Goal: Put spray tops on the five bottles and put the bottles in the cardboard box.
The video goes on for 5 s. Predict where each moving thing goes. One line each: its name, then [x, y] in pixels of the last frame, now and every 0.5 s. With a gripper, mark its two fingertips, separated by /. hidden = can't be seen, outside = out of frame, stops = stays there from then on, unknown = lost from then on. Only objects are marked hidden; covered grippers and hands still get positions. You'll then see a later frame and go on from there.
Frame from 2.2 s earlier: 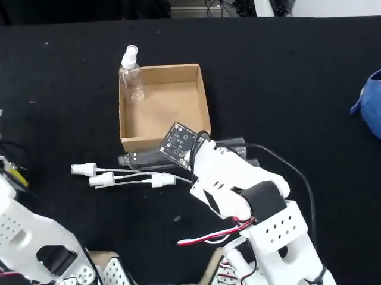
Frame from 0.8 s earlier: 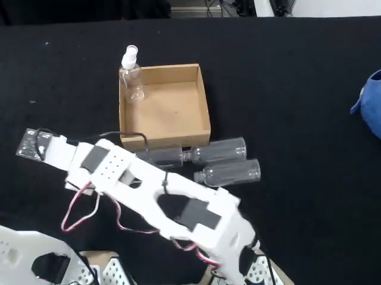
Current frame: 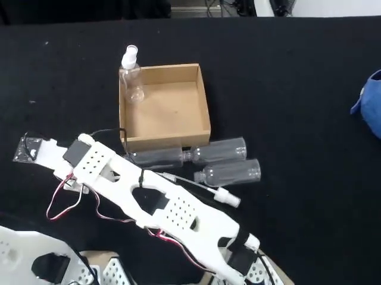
white spray top with tube: [106, 173] [95, 152] [101, 115] [129, 104] [200, 97] [212, 66] [192, 56] [170, 61] [148, 65] [141, 66] [148, 69]
clear plastic bottle: hidden hidden hidden [12, 178] [71, 146] [120, 138] [141, 143] [141, 140] [141, 138] [145, 140] [150, 142]
white spray top with tube: [145, 182] [142, 196] [145, 191] stops
left gripper: outside outside outside outside [54, 120]/[88, 122] [103, 115]/[139, 120] [125, 119]/[158, 128] [126, 116]/[158, 127] [126, 113]/[158, 126] [134, 113]/[164, 131] [139, 116]/[169, 134]
right gripper: [82, 175]/[85, 165] [72, 150]/[78, 139] [78, 108]/[86, 96] [101, 93]/[118, 79] [175, 73]/[201, 64] [200, 36]/[230, 36] [183, 30]/[209, 29] [158, 34]/[184, 31] [134, 39]/[158, 33] [125, 40]/[149, 33] [131, 43]/[158, 35]

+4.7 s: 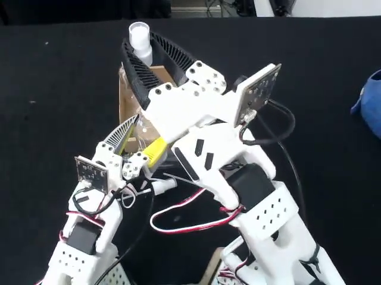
white spray top with tube: [142, 66] [152, 70] [149, 83] [149, 81] [149, 78] [146, 86] [140, 102] [147, 118] [148, 120] [138, 114] [133, 103]
clear plastic bottle: [149, 142] [151, 142] [151, 142] [151, 142] [151, 142] [151, 142] [151, 142] [151, 142] [151, 142] [143, 136] [138, 125]
left gripper: [139, 115]/[168, 134] [140, 116]/[170, 134] [140, 116]/[170, 134] [140, 116]/[170, 133] [140, 116]/[170, 133] [140, 117]/[170, 133] [139, 118]/[170, 133] [139, 118]/[171, 130] [139, 118]/[172, 128] [128, 111]/[165, 119] [123, 101]/[158, 106]
right gripper: [126, 40]/[150, 33] [135, 44]/[163, 36] [132, 58]/[156, 49] [133, 55]/[157, 45] [132, 52]/[157, 42] [129, 61]/[151, 50] [122, 77]/[141, 66] [139, 86]/[155, 72] [226, 79]/[237, 76] [248, 95]/[257, 94] [246, 101]/[254, 100]

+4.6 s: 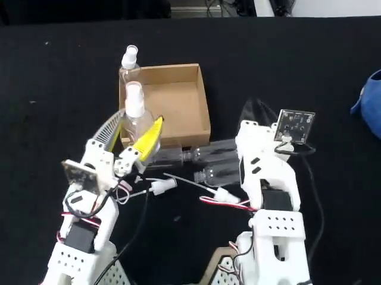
white spray top with tube: [136, 113] [132, 100] [129, 87] [126, 78] [125, 80] [124, 83] [127, 83] stops
clear plastic bottle: [141, 134] [137, 122] [134, 110] [131, 101] [130, 102] [129, 103] [131, 102] stops
left gripper: [126, 110]/[163, 116] [122, 98]/[157, 103] [119, 87]/[152, 90] [116, 78]/[148, 80] [116, 80]/[147, 81] [115, 81]/[145, 83] [117, 81]/[146, 84] [118, 83]/[147, 85] [118, 82]/[148, 85] [118, 82]/[149, 85] [118, 82]/[151, 86]
right gripper: [249, 100]/[257, 99] [245, 101]/[253, 100] [241, 103]/[249, 102] [238, 105]/[245, 103] stops

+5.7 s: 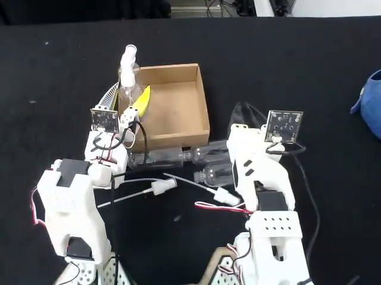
left gripper: [118, 82]/[150, 85] [118, 82]/[155, 87] [113, 79]/[154, 85] [110, 81]/[151, 86] [106, 82]/[149, 87] [98, 89]/[132, 90] [101, 103]/[132, 103] [112, 111]/[136, 111] [118, 110]/[138, 110] [122, 107]/[139, 107] [104, 116]/[122, 116]

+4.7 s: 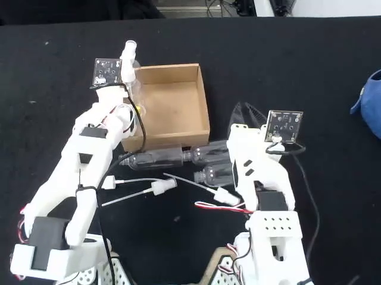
clear plastic bottle: [152, 158] [152, 158] [152, 158] [152, 158] hidden hidden hidden [151, 165] [148, 169] hidden [308, 138]
white spray top with tube: [145, 191] [145, 191] [145, 191] [145, 191] [145, 191] [145, 191] [145, 191] [145, 192] [147, 199] [148, 206] [149, 209]
left gripper: [122, 107]/[139, 107] [92, 122]/[111, 123] [61, 132]/[82, 131] [27, 139]/[51, 134] [17, 142]/[40, 135] [13, 144]/[33, 137] stops
right gripper: [239, 103]/[245, 102] [237, 107]/[244, 106] [211, 134]/[218, 127] [168, 175]/[174, 159] [158, 180]/[162, 158] [156, 177]/[158, 150] [156, 178]/[158, 151] [153, 178]/[155, 153] [149, 180]/[151, 158] [169, 163]/[178, 143] [253, 140]/[271, 134]

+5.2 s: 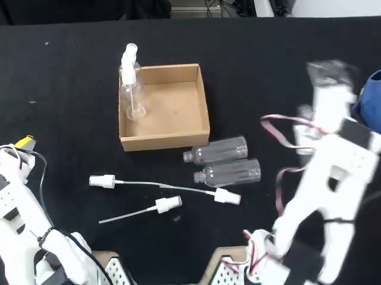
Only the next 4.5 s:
clear plastic bottle: [308, 138] [325, 146] [341, 154] [342, 153] [328, 148] [300, 148] [291, 150] [291, 151] [291, 151] [284, 150]
white spray top with tube: [121, 182] [121, 182] [121, 182] [121, 182] [121, 182] [121, 182] [120, 182] [116, 181] [93, 178] [82, 179]
left gripper: [13, 145]/[33, 137] [14, 145]/[33, 138] [14, 145]/[34, 138] [14, 145]/[34, 138] [19, 147]/[39, 139] [49, 160]/[69, 149] [96, 188]/[113, 180] [99, 185]/[107, 176] [74, 177]/[79, 169] [66, 176]/[71, 168]
right gripper: [299, 134]/[321, 135] [316, 140]/[337, 145] [333, 146]/[352, 155] [333, 145]/[353, 156] [319, 141]/[339, 149] [289, 140]/[312, 141] [279, 143]/[302, 140] [278, 143]/[302, 141] [278, 143]/[302, 141] [271, 143]/[294, 139]

